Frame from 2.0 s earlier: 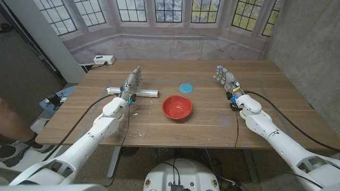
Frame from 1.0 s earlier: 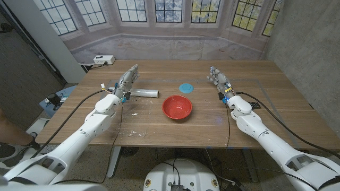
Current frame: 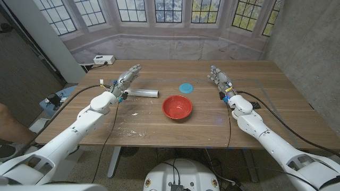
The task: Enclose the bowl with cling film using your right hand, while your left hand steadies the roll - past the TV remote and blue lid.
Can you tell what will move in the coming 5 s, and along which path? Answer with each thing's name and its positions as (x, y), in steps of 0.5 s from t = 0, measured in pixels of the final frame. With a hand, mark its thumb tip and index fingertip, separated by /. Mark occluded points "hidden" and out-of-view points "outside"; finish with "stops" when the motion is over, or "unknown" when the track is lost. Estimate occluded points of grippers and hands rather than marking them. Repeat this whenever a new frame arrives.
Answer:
left robot hand: (136, 69)/(140, 65) (135, 68)/(137, 63) (135, 68)/(136, 60) (138, 71)/(137, 62) (138, 74)/(136, 64) (134, 77)/(132, 65) (130, 82)/(130, 68) (125, 86)/(127, 71) (122, 89)/(124, 75) (120, 91)/(123, 78) (118, 92)/(121, 79)
right robot hand: (215, 70)/(211, 67) (215, 68)/(211, 66) (214, 68)/(210, 65) (215, 67)/(211, 64) (215, 66)/(211, 64) (214, 67)/(210, 64) (213, 67)/(210, 64) (213, 67)/(209, 64) (213, 66)/(209, 63) stops

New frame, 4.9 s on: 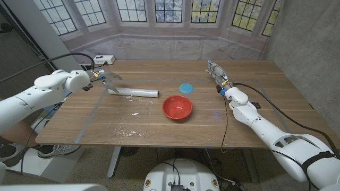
left robot hand: (118, 92)/(122, 79) (117, 92)/(121, 79) (117, 92)/(122, 80) (117, 94)/(121, 81) (116, 95)/(120, 83) (116, 95)/(119, 83) (116, 96)/(119, 85) (118, 96)/(120, 85) (118, 97)/(121, 86) stops

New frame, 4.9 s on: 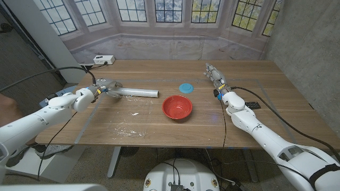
left robot hand: (121, 97)/(123, 87) (122, 96)/(123, 87) (123, 96)/(123, 87) (124, 95)/(124, 87) (125, 95)/(124, 87) (126, 94)/(125, 87) stops

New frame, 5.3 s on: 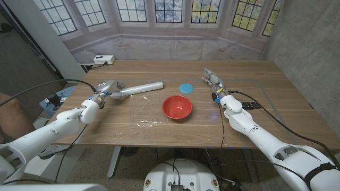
cling film roll: (139, 89) (139, 89) (139, 89) (139, 90) (139, 90) (140, 89) (141, 88) (143, 87) (144, 86) (144, 84) (145, 82)
left robot hand: (128, 95)/(126, 88) (129, 95)/(126, 88) (129, 95)/(125, 87) (130, 96)/(126, 89) (131, 96)/(125, 89) (132, 96)/(126, 89) (135, 95)/(128, 89) (137, 96)/(130, 89) (138, 94)/(131, 87) (138, 91)/(132, 84) (138, 88)/(133, 80)
right robot hand: (208, 71)/(205, 68) (208, 71)/(205, 68) (208, 71)/(205, 68) (208, 71)/(205, 69) (209, 71)/(205, 69) (210, 72)/(206, 70) (212, 73)/(208, 70) (214, 74)/(211, 71) (215, 74)/(212, 72) stops

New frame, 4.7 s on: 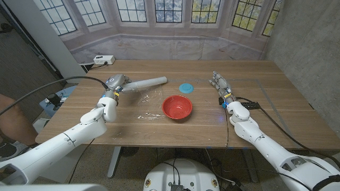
cling film roll: (144, 84) (145, 81) (147, 79) (149, 77) (150, 74) (151, 72) (151, 71) (151, 70) (152, 71) (157, 72) (165, 73)
left robot hand: (138, 90)/(132, 83) (138, 86)/(133, 79) (140, 84)/(136, 76) (142, 82)/(138, 73) (144, 80)/(139, 70) (145, 78)/(139, 68) (145, 77)/(139, 67) (145, 77)/(138, 66) (146, 78)/(138, 66) (150, 79)/(143, 67) (157, 80)/(150, 68)
right robot hand: (217, 75)/(214, 72) (217, 75)/(214, 73) (219, 76)/(216, 73) (221, 76)/(218, 73) (223, 74)/(220, 72) (223, 73)/(220, 70) (224, 72)/(221, 69) (225, 70)/(222, 67) stops

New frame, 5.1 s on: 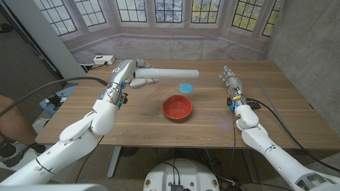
cling film roll: (167, 74) (174, 75) (180, 76) (187, 76) (195, 77) (203, 81) (209, 84) (216, 88) (222, 93) (217, 95) (206, 92)
left robot hand: (158, 81)/(152, 68) (165, 83)/(159, 70) (169, 84)/(165, 71) (176, 83)/(171, 71) (182, 85)/(178, 72) (188, 88)/(184, 75) (193, 92)/(189, 78) (199, 94)/(194, 81) (204, 98)/(198, 85) (199, 100)/(192, 87) (191, 98)/(183, 86)
right robot hand: (228, 70)/(225, 67) (230, 70)/(227, 67) (230, 70)/(227, 67) (232, 70)/(229, 67) (233, 69)/(230, 67) (235, 69)/(231, 66) (235, 68)/(232, 65) (234, 66)/(231, 64) stops

